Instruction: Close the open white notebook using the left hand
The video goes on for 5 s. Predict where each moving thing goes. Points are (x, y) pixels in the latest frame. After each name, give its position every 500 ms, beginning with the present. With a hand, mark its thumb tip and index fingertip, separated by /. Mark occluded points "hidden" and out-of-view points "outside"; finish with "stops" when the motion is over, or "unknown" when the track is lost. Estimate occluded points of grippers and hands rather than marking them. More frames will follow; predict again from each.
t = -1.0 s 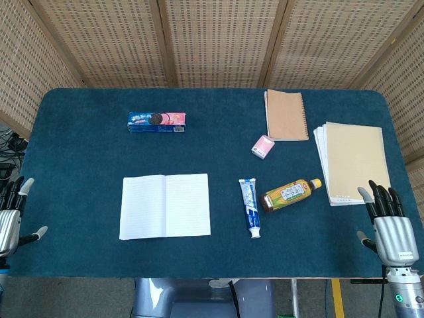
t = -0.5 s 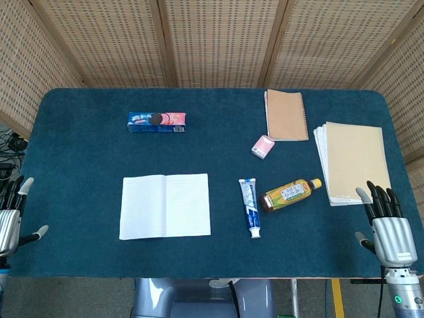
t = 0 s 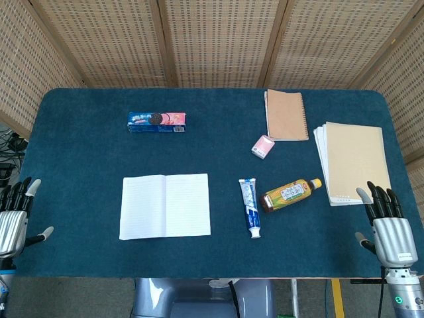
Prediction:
white notebook with yellow stripe: (165, 206) (165, 206) (165, 206) (165, 206) (165, 206) (165, 206) (165, 206) (166, 203) (167, 197) (174, 194) (185, 195)
left robot hand: (52, 229)/(39, 180) (84, 231)/(81, 184) (121, 225)/(127, 186) (131, 234)/(139, 199) (136, 240)/(147, 206) (138, 241)/(149, 208) (139, 241)/(150, 208) (140, 237)/(151, 206) (142, 230)/(155, 202) (152, 224)/(168, 197) (166, 225)/(185, 200)
right robot hand: (356, 233)/(358, 189) (356, 234)/(357, 189) (358, 233)/(361, 187) (358, 232)/(363, 187) (360, 231)/(364, 186) (360, 231)/(365, 186) (360, 231)/(366, 185) (360, 231)/(366, 185) (359, 230)/(367, 185) (359, 230)/(368, 184) (360, 230)/(370, 184)

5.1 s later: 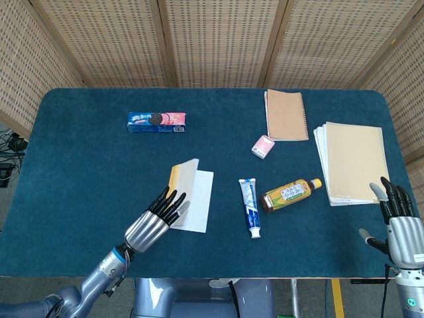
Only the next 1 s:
left robot hand: (168, 226)/(189, 202) (161, 223)/(180, 197) (94, 236)/(100, 193)

